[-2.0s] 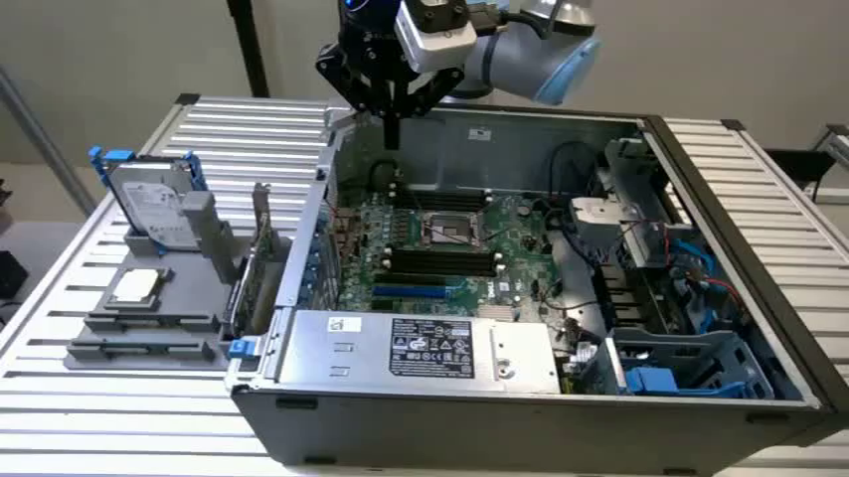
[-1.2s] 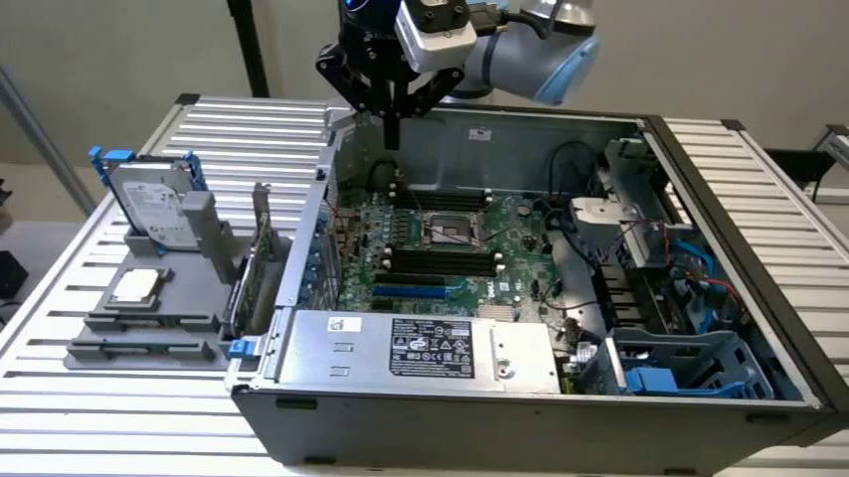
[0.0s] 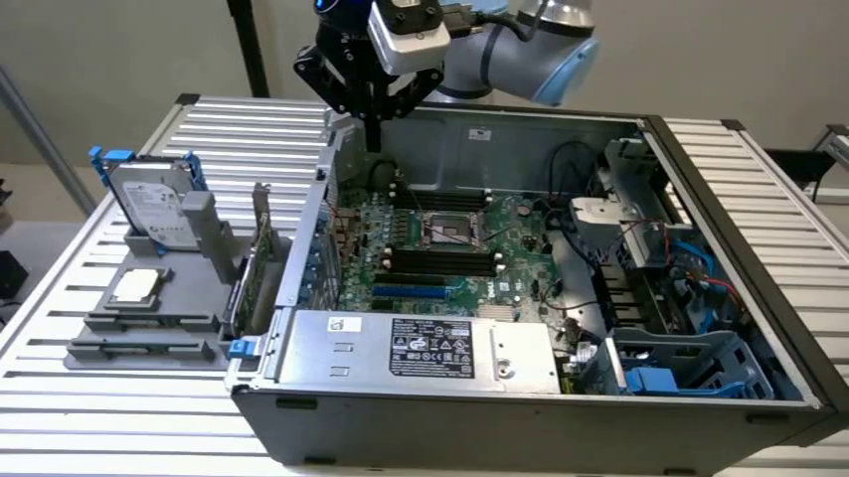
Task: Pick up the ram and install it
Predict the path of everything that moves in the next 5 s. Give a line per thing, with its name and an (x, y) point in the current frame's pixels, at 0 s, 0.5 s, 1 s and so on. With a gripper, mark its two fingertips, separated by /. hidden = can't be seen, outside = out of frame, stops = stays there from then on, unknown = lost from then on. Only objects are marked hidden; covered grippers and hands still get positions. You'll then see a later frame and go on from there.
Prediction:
gripper: (376, 145)/(376, 145) (357, 148)/(357, 148) (336, 150)/(335, 150) (313, 152)/(312, 152) (289, 154)/(288, 154) (265, 156)/(264, 156) (241, 158)/(240, 158) (217, 160)/(216, 160) (192, 162)/(192, 162) (168, 164)/(167, 164) (143, 166)/(142, 166)

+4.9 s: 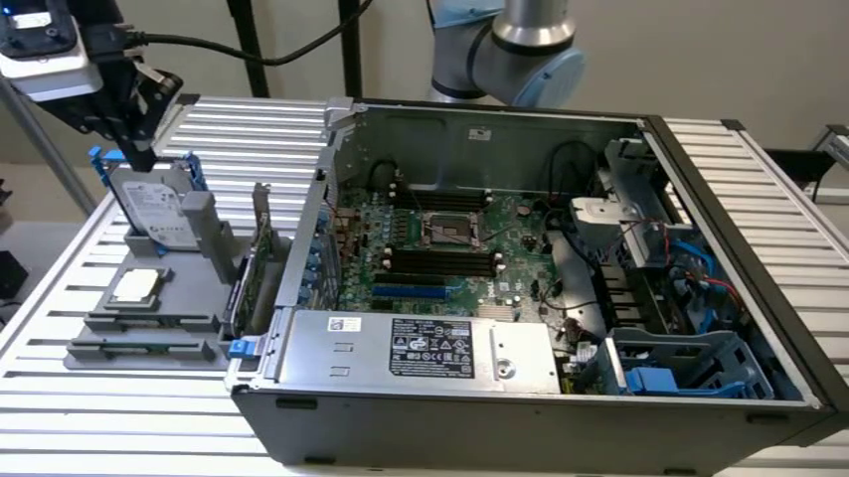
gripper: (148, 165)/(147, 165) (123, 167)/(122, 167) (102, 168)/(102, 168) (98, 169)/(98, 169) (97, 172)/(97, 172) (94, 179)/(93, 179) (86, 191)/(86, 191) (81, 203)/(80, 203) (77, 212)/(77, 212) stops

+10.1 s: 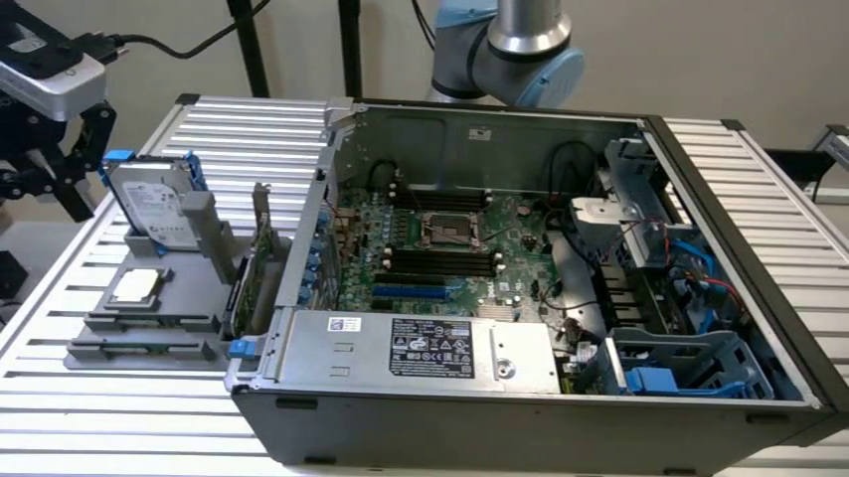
gripper: (84, 214)/(83, 214) (85, 215)/(84, 215) (86, 216)/(86, 217) (88, 218)/(87, 218) (89, 219)/(88, 219) (90, 220)/(89, 221) (91, 222)/(90, 222) (89, 223)/(89, 224) (86, 227)/(86, 227) (89, 232)/(88, 233) (91, 243)/(91, 244)

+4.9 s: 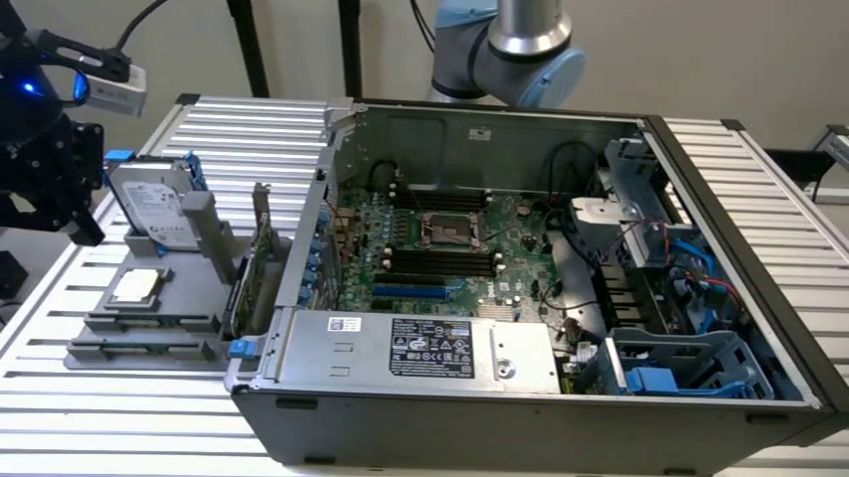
gripper: (91, 240)/(91, 241) (93, 254)/(92, 254) (95, 265)/(94, 265) (98, 274)/(98, 274) (104, 279)/(99, 286) (110, 282)/(98, 300) (114, 288)/(100, 311) (118, 294)/(105, 317) (122, 300)/(109, 322) (126, 305)/(114, 328) (130, 311)/(118, 333)

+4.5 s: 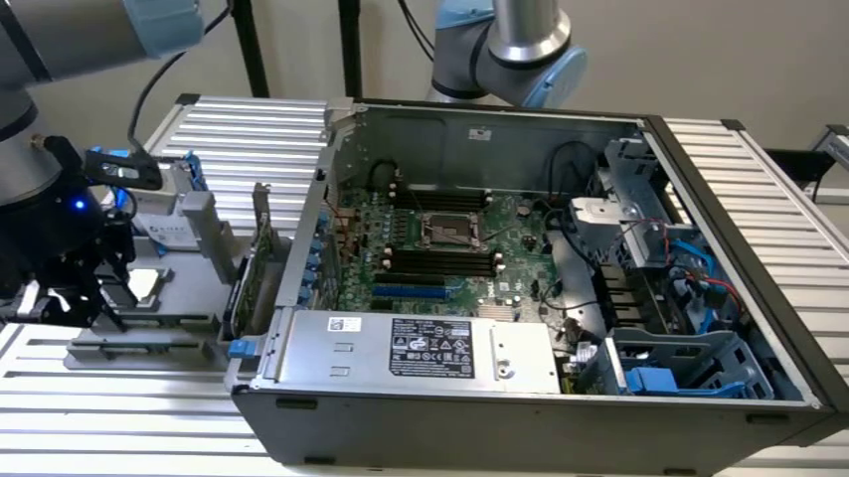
gripper: (126, 305)/(114, 328) (130, 311)/(118, 333) (134, 316)/(122, 338) (138, 321)/(126, 343) (142, 327)/(131, 349) (145, 332)/(135, 354) (149, 336)/(139, 358) stops

